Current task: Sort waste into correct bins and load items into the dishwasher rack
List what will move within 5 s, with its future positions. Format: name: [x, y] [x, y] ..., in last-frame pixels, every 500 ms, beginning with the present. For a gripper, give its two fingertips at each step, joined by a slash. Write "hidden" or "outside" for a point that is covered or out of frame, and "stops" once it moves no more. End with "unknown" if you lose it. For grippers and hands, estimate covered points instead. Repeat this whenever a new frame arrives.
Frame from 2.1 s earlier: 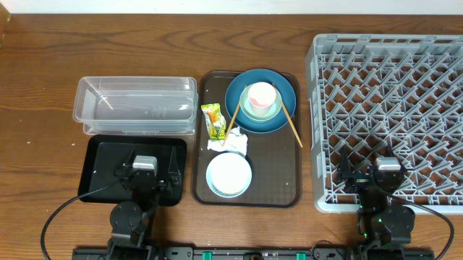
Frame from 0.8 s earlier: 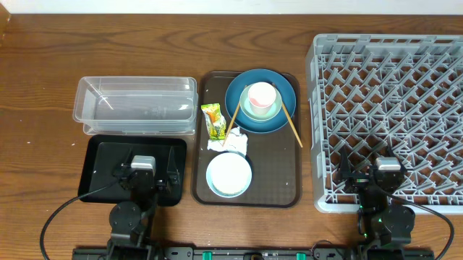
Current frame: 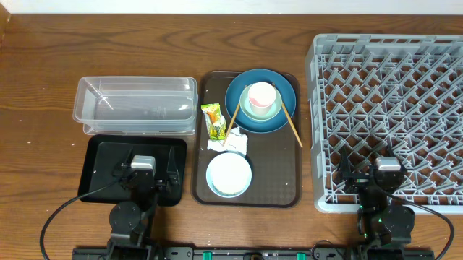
robot's left gripper: [134, 148]/[171, 149] [134, 148]/[172, 151] [148, 158]/[187, 161] [180, 157]/[184, 157] [188, 168]/[189, 168] [192, 166]/[193, 166] [199, 169]/[200, 169] [241, 178]/[256, 182] [246, 177]/[264, 182] [246, 179]/[259, 183] [247, 179]/[254, 181]

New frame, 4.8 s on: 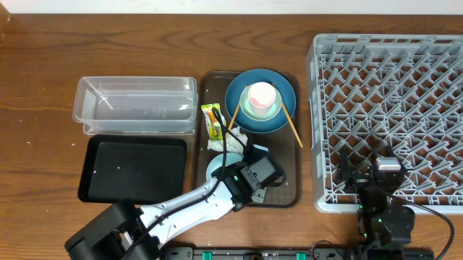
light blue bowl: [229, 175] [229, 173] [228, 168] [195, 164] [164, 160] [148, 155] [144, 148] [141, 145] [137, 145] [135, 145] [142, 144]
white rice: [229, 173] [230, 172] [229, 169] [195, 167] [162, 165] [144, 165] [138, 170] stops
robot's left gripper: [246, 179]/[256, 182] [248, 179]/[252, 180] [250, 173]/[251, 173] [210, 163]/[210, 163] [177, 151]/[178, 151] [146, 141]/[147, 141] [142, 135]/[142, 134] [121, 131]/[121, 131] [123, 133]/[123, 132] [126, 134]/[126, 133] [127, 134]/[127, 133]

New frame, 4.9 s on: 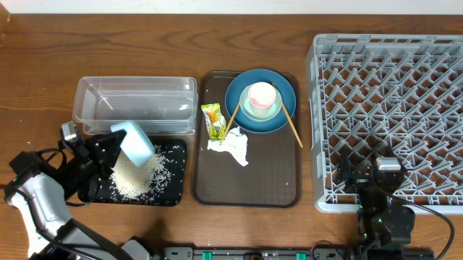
light blue bowl: [133, 143] [167, 148] [219, 153] [255, 163] [267, 173] [274, 178] [278, 182] stops
robot's left gripper: [126, 133]/[125, 132] [161, 138]/[161, 138] [227, 146]/[228, 146] [282, 176]/[282, 176] [280, 176]/[281, 177] [275, 180]/[290, 185] [231, 153]/[252, 155] [232, 150]/[253, 154] [231, 151]/[251, 155] stops

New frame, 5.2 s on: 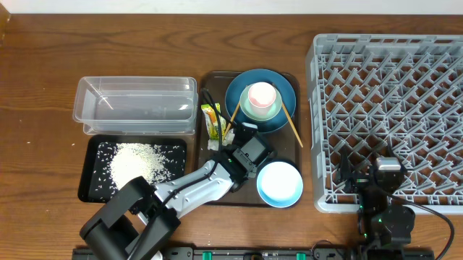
crumpled white napkin: [229, 145] [229, 146] [221, 150] [207, 142] [185, 116] [178, 106] stops
robot's left gripper: [236, 152]/[244, 154] [237, 155]/[238, 155] [224, 156]/[224, 156] [196, 134]/[197, 134] [155, 97]/[157, 96] [147, 99]/[169, 91] [179, 137]/[195, 135] [205, 134]/[208, 133] [230, 142]/[234, 142] [222, 139]/[233, 139] [209, 129]/[224, 128]

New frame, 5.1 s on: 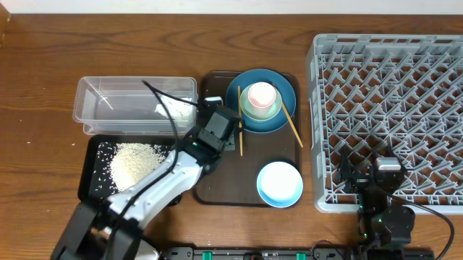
yellow-green snack wrapper: hidden [216, 120] [216, 120] [213, 116] [202, 95] [161, 77] hidden hidden [148, 109] stops
robot's left gripper: [210, 129]/[225, 127] [207, 132]/[221, 130] [213, 133]/[216, 133] [212, 134]/[212, 134] [209, 117]/[210, 117] [159, 99]/[160, 98] [151, 103]/[159, 98] [171, 114]/[185, 106] [186, 152]/[199, 145] [205, 175]/[220, 172] [203, 169]/[229, 166]
robot's right gripper: [343, 147]/[384, 147] [343, 147]/[384, 147] [343, 147]/[384, 147] [343, 147]/[384, 147] [343, 147]/[384, 147] [343, 147]/[384, 147] [343, 147]/[384, 147] [343, 147]/[384, 147] [343, 147]/[384, 147] [338, 147]/[375, 146] [342, 154]/[379, 156]

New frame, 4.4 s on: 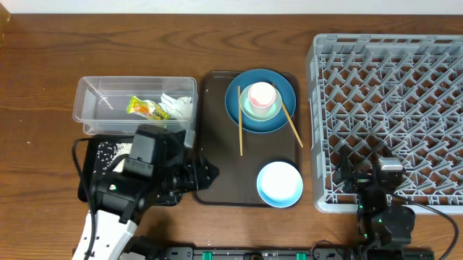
wooden chopstick: [240, 121] [240, 121] [240, 121] [240, 121] [240, 121] [240, 121] [240, 121] [228, 121] stops
wooden chopstick: [288, 116] [288, 116] [288, 116] hidden hidden [288, 116] [286, 116] [288, 118] [294, 99] [326, 95] hidden
robot's left gripper: [202, 175]/[217, 172] [204, 169]/[228, 166] [185, 153]/[216, 148] [165, 143]/[198, 134] stops
robot's right gripper: [341, 147]/[381, 147] [340, 155]/[376, 157] [332, 134]/[369, 142] [274, 140]/[306, 127] [282, 132]/[303, 121] [287, 131]/[300, 125] [290, 136]/[295, 133] [298, 138]/[298, 138] [303, 119]/[303, 119] [332, 119]/[332, 119] [332, 122]/[337, 122]

